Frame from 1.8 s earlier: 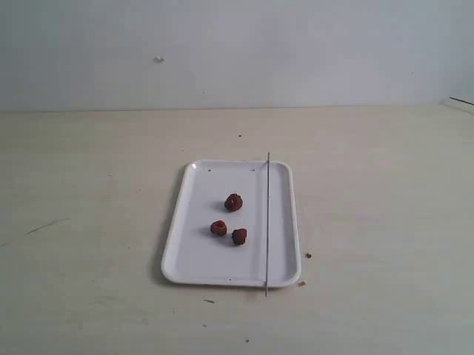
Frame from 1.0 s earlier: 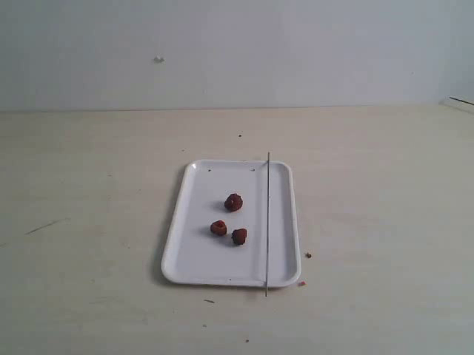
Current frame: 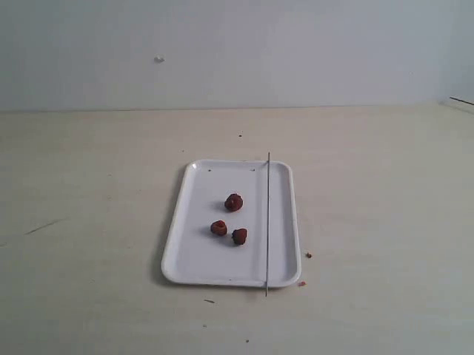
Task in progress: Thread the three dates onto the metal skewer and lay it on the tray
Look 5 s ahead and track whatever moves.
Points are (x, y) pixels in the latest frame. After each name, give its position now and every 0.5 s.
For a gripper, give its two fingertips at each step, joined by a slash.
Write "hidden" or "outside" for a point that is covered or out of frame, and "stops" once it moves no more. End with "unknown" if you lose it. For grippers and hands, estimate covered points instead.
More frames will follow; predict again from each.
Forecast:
thin metal skewer: (267, 224) (267, 224) (267, 224) (267, 224) (267, 224) (267, 224) (267, 224) (267, 224) (268, 224) (282, 185) (344, 135)
robot's right gripper: outside (399, 234)/(400, 234) (327, 163)/(328, 163) (302, 221)/(302, 221) (270, 221)/(270, 222) (252, 244)/(278, 246) (249, 241)/(273, 243) (252, 241)/(273, 244) (263, 243)/(264, 243) (271, 207)/(273, 207) (349, 158)/(351, 157)

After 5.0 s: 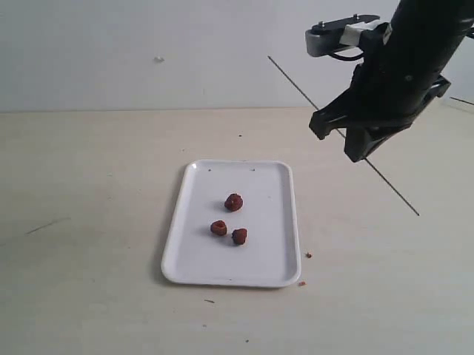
thin metal skewer: (344, 135) (338, 144) (352, 133) (351, 135) (349, 138) stops
dark red date: (218, 228) (218, 228) (218, 228) (218, 228) (218, 228) (218, 228) (218, 228) (213, 220) (209, 213) (214, 210) hidden
robot's left gripper: outside outside outside (159, 173)/(163, 173) (209, 199)/(235, 211) (203, 205)/(229, 218) (213, 223)/(239, 237) (206, 210)/(232, 224) (209, 205)/(234, 219) (201, 197)/(226, 210) (202, 207)/(227, 221)
robot's right gripper: (349, 158)/(351, 157) (352, 168)/(353, 167) (365, 157)/(366, 157) (360, 160)/(361, 160) stops

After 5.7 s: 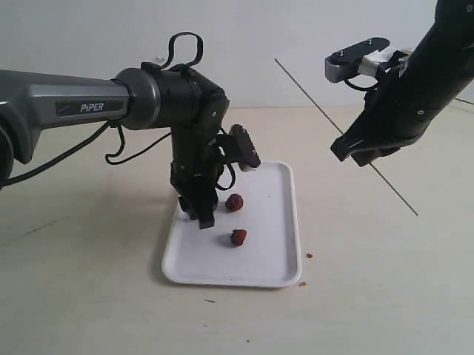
thin metal skewer: (346, 137) (346, 137) (346, 137) (346, 137) (345, 136) (345, 136) (345, 136) (353, 136) (349, 159) (336, 197) (330, 204)
dark red date: hidden (205, 205) (205, 205) (205, 205) (205, 205) (203, 207) (203, 207) (203, 198) (208, 176) (216, 147) (222, 144)
robot's left gripper: (193, 194)/(200, 219) (194, 199)/(190, 225) (204, 190)/(194, 215) (208, 193)/(189, 213) (221, 195)/(200, 214) (216, 202)/(196, 216) (213, 206)/(200, 216) (214, 197)/(202, 207) (216, 175)/(205, 187) (223, 137)/(216, 151) (228, 140)/(221, 155)
robot's right gripper: (357, 161)/(358, 160) (357, 161)/(358, 160) (357, 161)/(358, 160) (357, 160)/(358, 160) (356, 160)/(358, 159) (356, 160)/(358, 159) (356, 160)/(358, 159) (356, 160)/(358, 159) (377, 199)/(378, 198) (353, 224)/(354, 223) (345, 224)/(345, 223)

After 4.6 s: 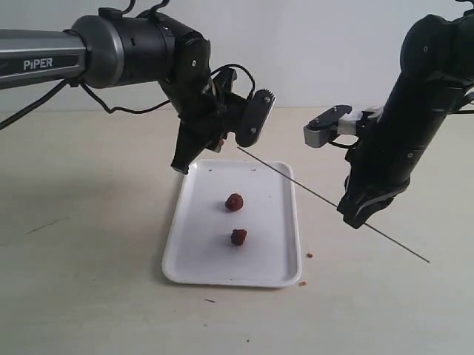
thin metal skewer: (333, 204) (329, 203) (335, 203) (327, 198) (310, 192) (282, 177) (278, 175) (281, 174) (283, 174) (284, 173) (280, 169)
dark red date: (218, 141) (223, 144) (225, 139) hidden (209, 92) (213, 88) (216, 88) (217, 88) (219, 88) (220, 88) (226, 87)
robot's left gripper: (223, 137)/(216, 151) (229, 140)/(221, 155) (230, 132)/(228, 148) (199, 105)/(214, 108) (204, 97)/(217, 88) (210, 94)/(222, 84) (213, 94)/(224, 83) (216, 94)/(227, 82) (216, 94)/(228, 82) (218, 94)/(229, 83) (223, 93)/(236, 83)
robot's right gripper: (349, 224)/(350, 224) (345, 224)/(345, 223) (351, 223)/(352, 222) (337, 202)/(337, 201) (319, 214)/(320, 213) (288, 202)/(289, 201) (284, 198)/(285, 198) (285, 196)/(286, 195) (291, 198)/(292, 198) (289, 197)/(290, 197) (287, 193)/(287, 192)

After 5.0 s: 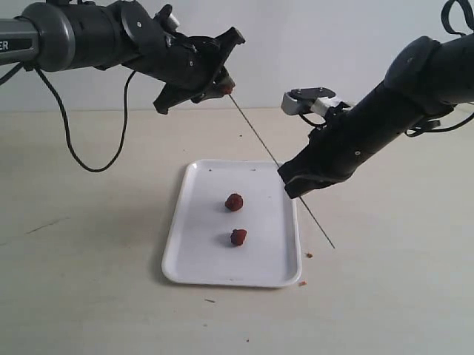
thin metal skewer: (280, 169) (276, 163) (266, 144) (253, 134) (242, 120) (250, 116) (284, 125) (318, 134) (323, 157) stops
dark red date: (226, 87) (226, 91) (227, 94) (228, 96) (228, 96) (240, 101) (272, 113) (304, 124) (307, 148) stops
robot's left gripper: (223, 93)/(236, 83) (223, 96)/(235, 86) (224, 98)/(236, 88) (226, 102)/(238, 92) (226, 100)/(239, 91) (220, 105)/(245, 90) (205, 86)/(240, 74) (198, 127)/(231, 133) (214, 177)/(248, 189) (224, 193)/(258, 208) (225, 199)/(258, 214)
robot's right gripper: (287, 193)/(287, 192) (281, 185)/(282, 185) (273, 164)/(274, 164) (259, 151)/(260, 151) (243, 130)/(244, 130) (235, 127)/(236, 127) (266, 141)/(267, 141) (320, 147)/(321, 147) (329, 173)/(330, 173) stops

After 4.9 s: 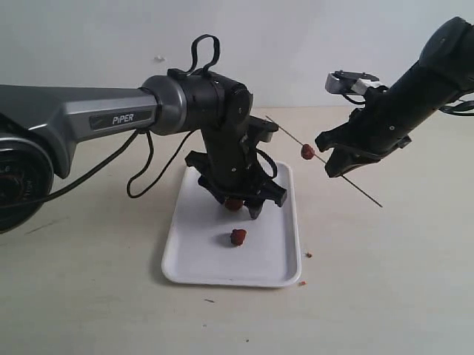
thin metal skewer: (324, 161) (323, 160) (323, 160) (309, 161) (287, 149) (282, 141) (290, 137) (293, 150) (290, 141) (290, 142) (293, 143)
dark red date: (308, 152) (307, 151) (306, 151) (292, 151) (270, 138) (265, 129) (273, 124) (276, 136) (273, 127) (272, 126) (277, 128)
dark red date: (233, 202) (235, 203) (238, 205) (224, 95) (222, 70) (223, 69) (223, 69) (223, 68) (224, 69) (227, 70) (229, 71)
robot's left gripper: (225, 199)/(258, 215) (229, 201)/(253, 212) (233, 203)/(248, 210) (223, 85)/(238, 77) (221, 72)/(233, 60) (221, 71)/(233, 59) (221, 70)/(232, 59) (221, 71)/(232, 59) (221, 71)/(233, 60) (225, 73)/(237, 61) (226, 74)/(238, 62)
robot's right gripper: (328, 173)/(329, 173) (328, 173)/(329, 173) (327, 173)/(328, 172) (319, 176)/(321, 176) (284, 158)/(285, 158) (295, 165)/(296, 165) (292, 148)/(293, 148) (298, 164)/(299, 164) (293, 156)/(293, 156) (294, 159)/(295, 159) (294, 155)/(295, 155)

